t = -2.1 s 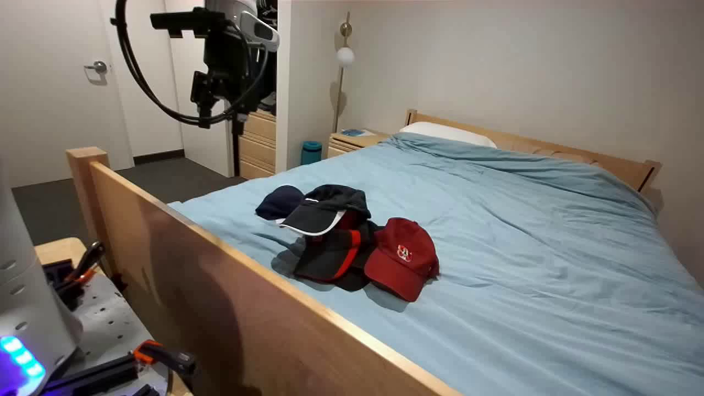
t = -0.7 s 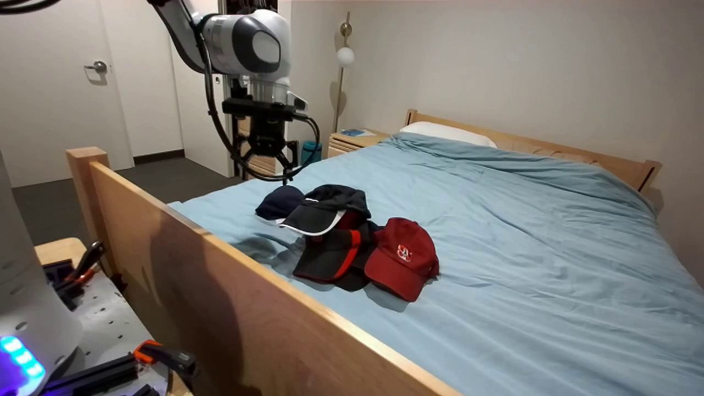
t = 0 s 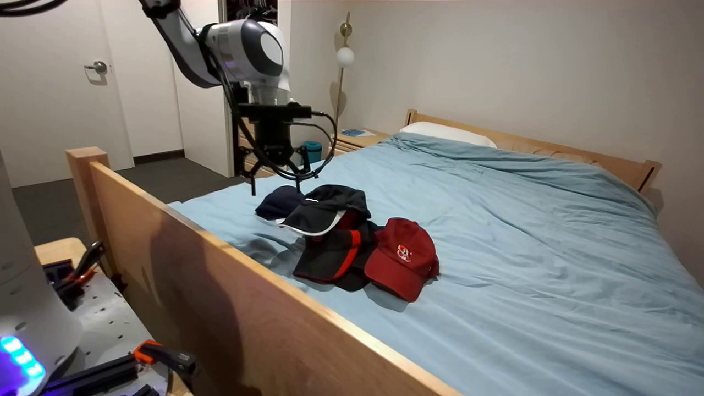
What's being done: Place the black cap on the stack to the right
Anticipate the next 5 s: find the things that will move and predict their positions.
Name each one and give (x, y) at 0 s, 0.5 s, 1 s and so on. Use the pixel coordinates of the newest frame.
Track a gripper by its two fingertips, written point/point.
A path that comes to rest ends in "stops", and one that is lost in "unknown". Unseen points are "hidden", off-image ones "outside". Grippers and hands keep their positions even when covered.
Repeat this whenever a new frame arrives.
gripper: (297, 193)/(257, 196) (303, 204)/(265, 211) (306, 203)/(270, 213) (304, 213)/(267, 227) (310, 205)/(276, 224) (312, 202)/(280, 221) (318, 205)/(288, 225) (326, 198)/(304, 218) (321, 206)/(313, 214) (324, 182)/(324, 183) (319, 188)/(309, 195)

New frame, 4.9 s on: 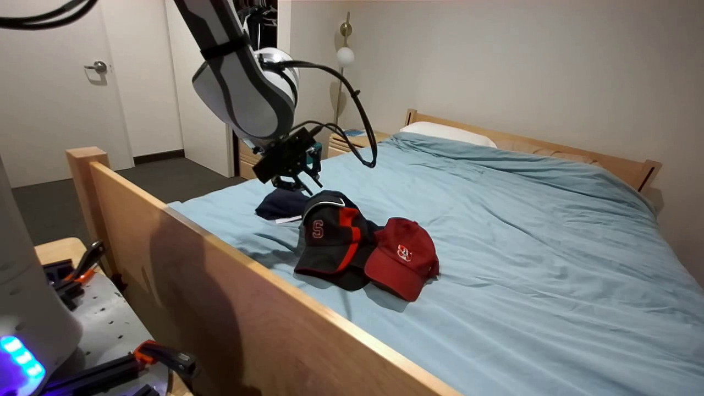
gripper: (320, 185)/(313, 191) (316, 195)/(299, 209) (318, 205)/(298, 229) (323, 178)/(311, 203) (326, 181)/(314, 205) (327, 184)/(316, 208) (323, 195)/(312, 218) (323, 190)/(313, 213) (323, 194)/(313, 217) (324, 206)/(313, 229) (322, 202)/(313, 220)

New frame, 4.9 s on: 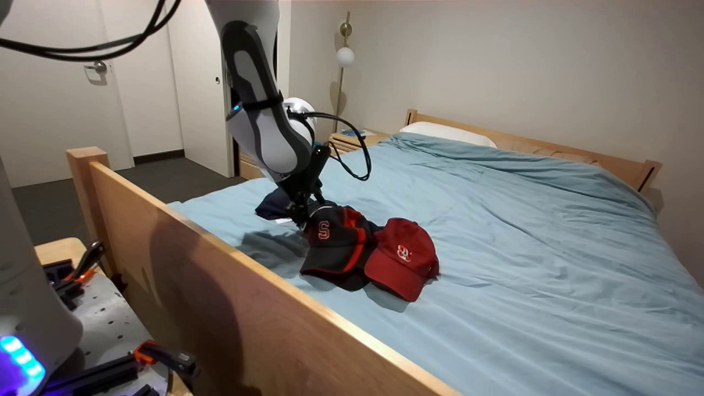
black cap with white trim: (330, 216) (329, 213) (329, 209) (337, 206) (362, 195) (406, 178) (421, 197) (409, 232) (399, 243) (389, 252) (383, 254)
black cap with red stripe: (336, 241) (332, 233) (326, 221) (326, 229) stops
red cap with white logo: (401, 259) (401, 259) (401, 259) (401, 259) (401, 259) (401, 259) (401, 259) (401, 263) (397, 272) (395, 278) (395, 277)
gripper: (323, 203)/(313, 224) (318, 203)/(313, 213) (322, 191)/(320, 193) (328, 185)/(327, 186) (364, 170)/(363, 171) (413, 131)/(412, 133) (433, 153)/(431, 155) (408, 207)/(407, 208) (384, 241)/(382, 242) (347, 263)/(334, 268) (312, 292)/(276, 298)

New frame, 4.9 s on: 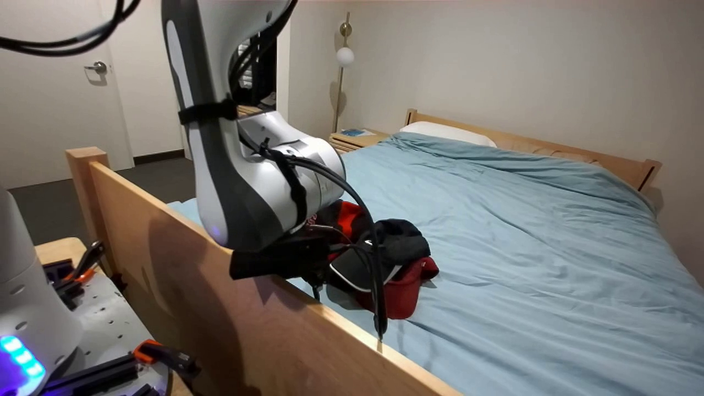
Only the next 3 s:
gripper: (316, 301)/(285, 306) (314, 239)/(275, 247) (328, 191)/(294, 200) (336, 207)/(301, 215) (339, 234)/(301, 243) (328, 247)/(291, 255) (320, 224)/(282, 226)

